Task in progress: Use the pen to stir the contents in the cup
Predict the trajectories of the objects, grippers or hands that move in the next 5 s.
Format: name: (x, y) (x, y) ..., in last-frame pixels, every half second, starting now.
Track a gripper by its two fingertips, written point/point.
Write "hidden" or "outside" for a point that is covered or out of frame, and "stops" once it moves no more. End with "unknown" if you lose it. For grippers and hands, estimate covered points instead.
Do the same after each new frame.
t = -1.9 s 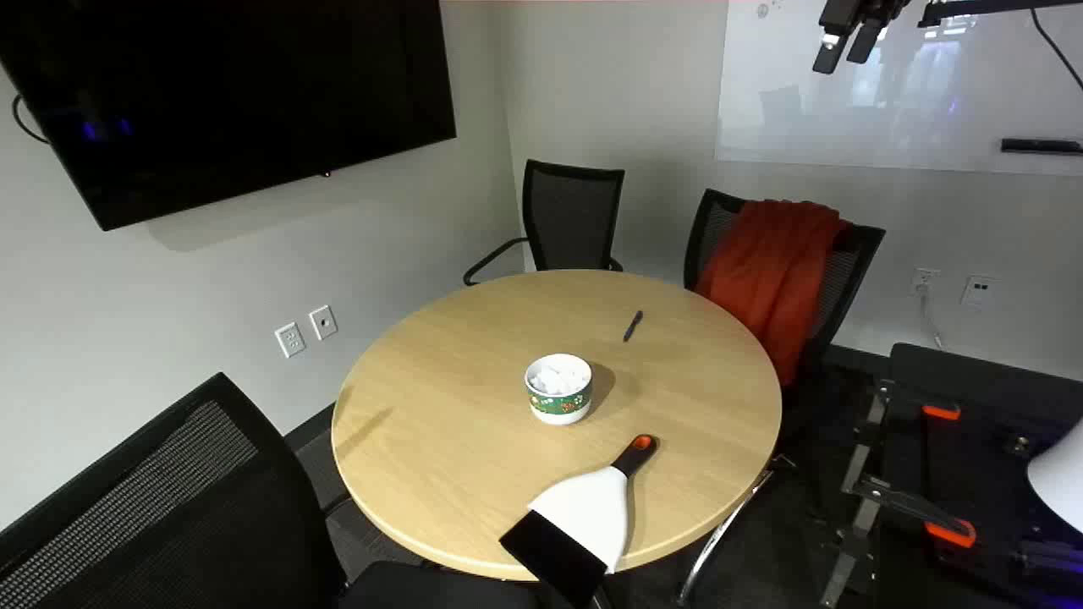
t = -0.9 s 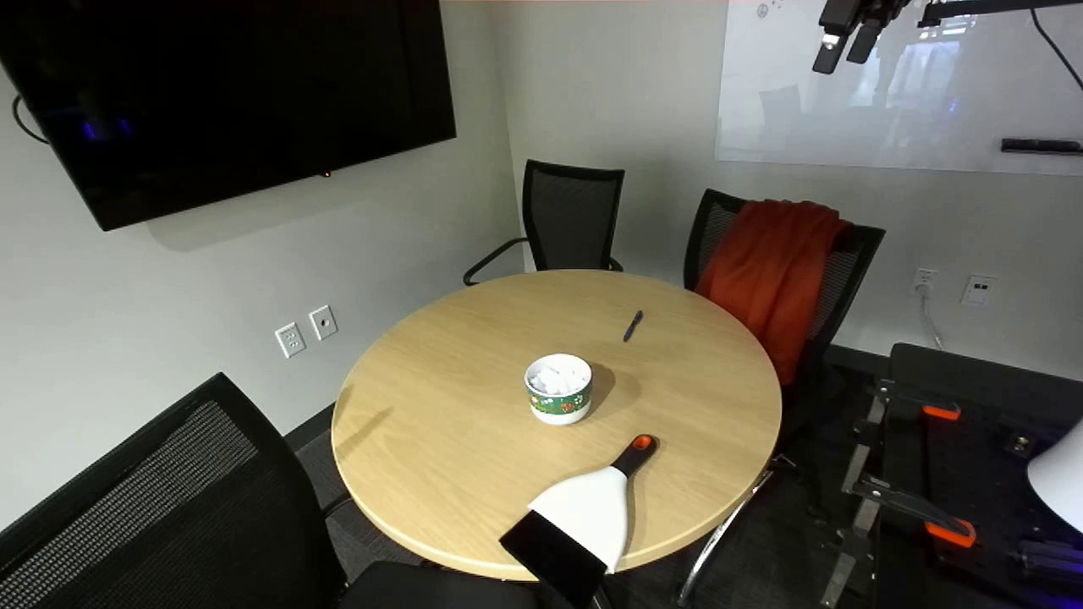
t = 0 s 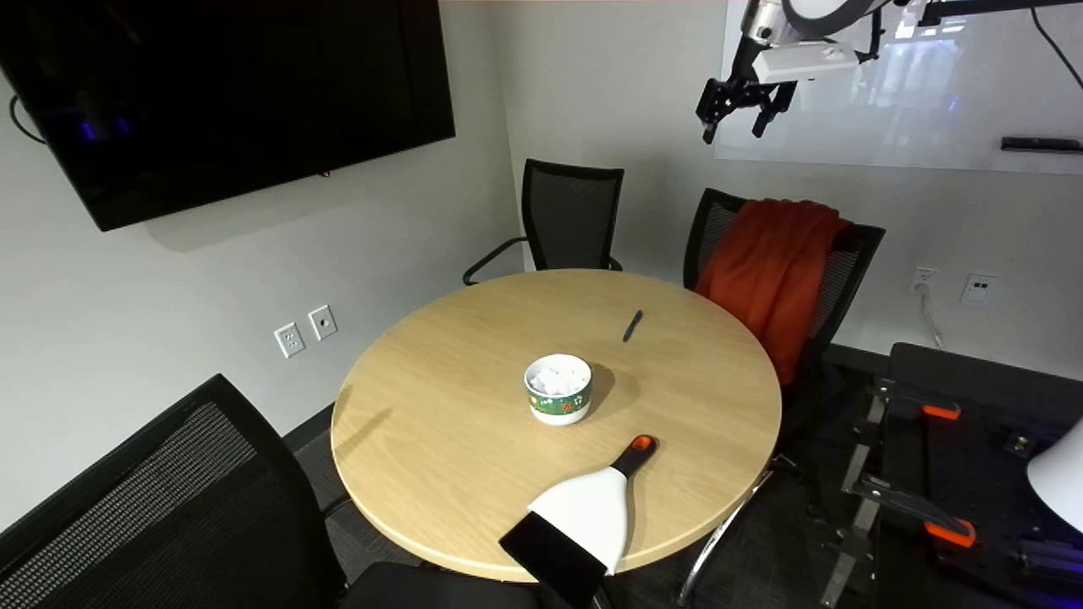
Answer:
gripper: (754, 134)/(709, 140) (750, 137)/(705, 144) (719, 196)/(674, 194) (684, 254)/(644, 249) (681, 266)/(642, 261) (679, 276)/(641, 272) (670, 299)/(634, 295) (661, 307)/(626, 303) (654, 315)/(622, 311) (643, 315)/(630, 313) (644, 312)/(637, 311)

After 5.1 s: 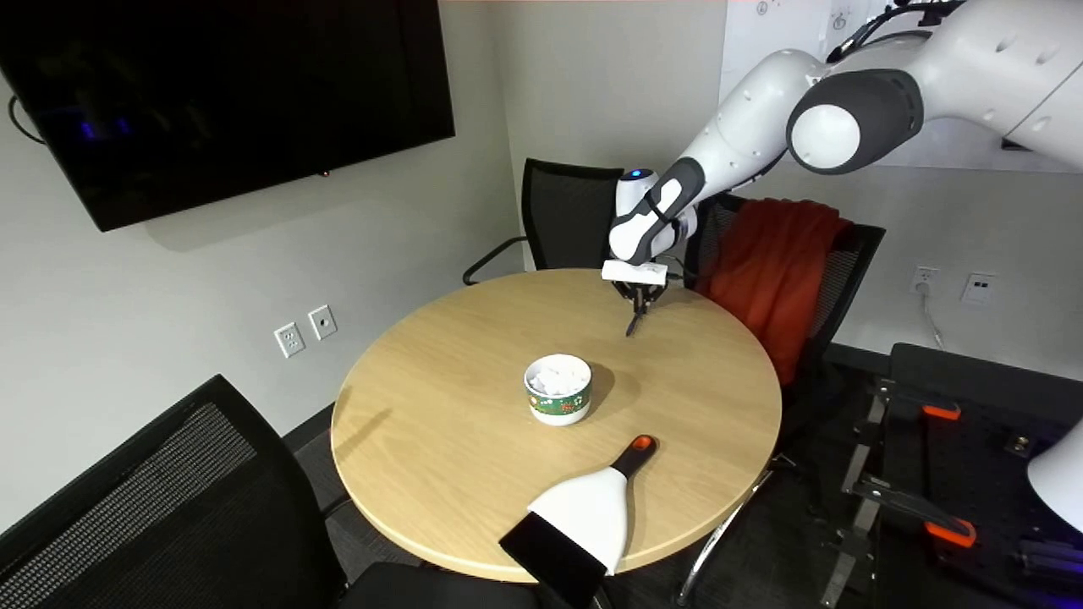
dark blue pen: (635, 321) (624, 282) (596, 273) (571, 276) (552, 279) (533, 282) hidden hidden hidden hidden hidden
gripper: (644, 310)/(638, 309) (636, 269)/(630, 268) (604, 251)/(597, 251) (581, 249)/(574, 249) (574, 250)/(567, 251) (525, 242)/(518, 245) (529, 242)/(521, 246) (515, 260)/(508, 264) (534, 283)/(526, 288) (543, 287)/(534, 291) (543, 304)/(535, 308)

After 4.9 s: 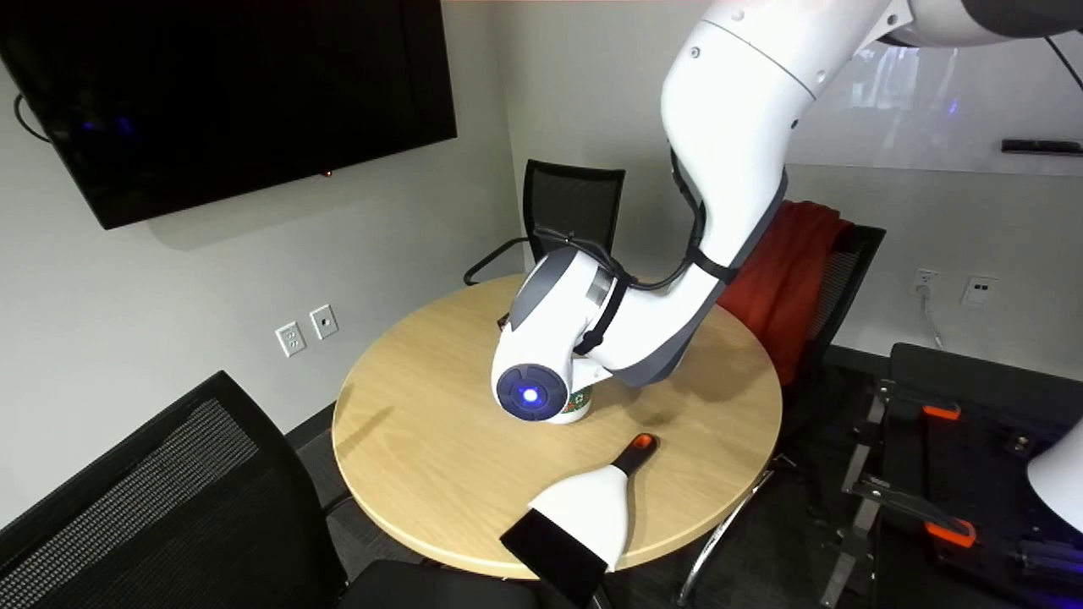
gripper: (542, 299)/(534, 303) (546, 322)/(538, 325) (558, 330)/(550, 333) (568, 320)/(560, 323) (571, 317)/(562, 320) (571, 315)/(563, 317) (562, 314)/(554, 316) (551, 316)/(543, 318) (535, 322)/(527, 325) (520, 341)/(512, 343) (511, 351)/(502, 354)

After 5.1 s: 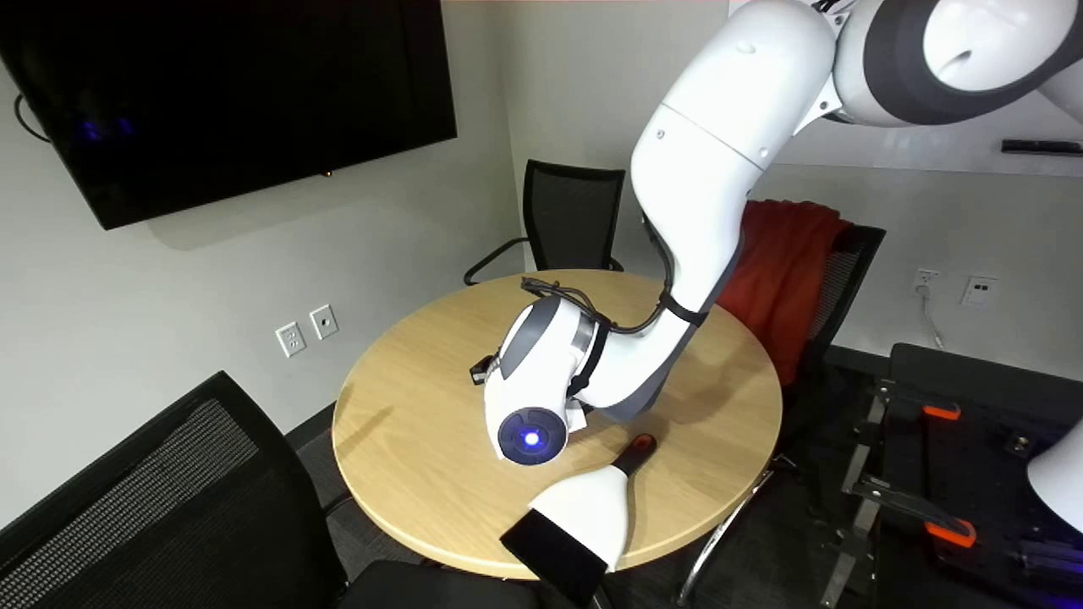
dark blue pen: hidden hidden hidden hidden hidden hidden (575, 316) (574, 328) (560, 342) (542, 356) (522, 356)
gripper: (510, 350)/(502, 354) (518, 348)/(510, 352) (527, 344)/(519, 349) (527, 331)/(519, 335) (520, 325)/(512, 329) (540, 275)/(532, 276) (575, 274)/(568, 273) (591, 301)/(584, 299) (579, 319)/(572, 316) (561, 334)/(551, 330) (558, 343)/(528, 331)

